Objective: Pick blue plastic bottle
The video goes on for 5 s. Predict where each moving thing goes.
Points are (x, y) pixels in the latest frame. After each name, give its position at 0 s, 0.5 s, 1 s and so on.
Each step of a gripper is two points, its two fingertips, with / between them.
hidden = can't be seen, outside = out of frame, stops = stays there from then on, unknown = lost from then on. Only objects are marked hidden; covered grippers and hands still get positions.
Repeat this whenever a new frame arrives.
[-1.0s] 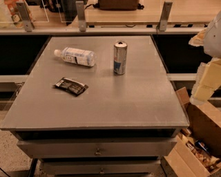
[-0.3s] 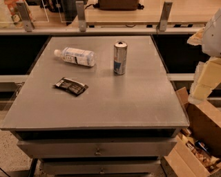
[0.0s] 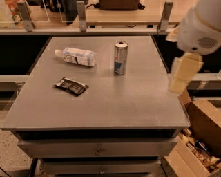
robot gripper: (173, 95)/(167, 39) (134, 88)/(129, 34) (100, 82)/(102, 32) (80, 81)/(80, 34) (68, 81)/(67, 37) (69, 76)/(69, 37) (70, 71)/(71, 37) (71, 68)/(72, 38) (70, 67)/(72, 40) (70, 67)/(72, 44) (71, 65)/(72, 45)

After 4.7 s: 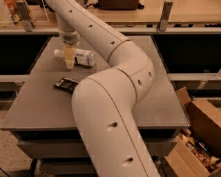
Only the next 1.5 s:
clear plastic bottle with blue and white label: (76, 57) (76, 54) (75, 51) (75, 49)
robot gripper: (70, 67)/(72, 46) (71, 64)/(72, 45) (71, 61)/(72, 45) (72, 58)/(73, 45)

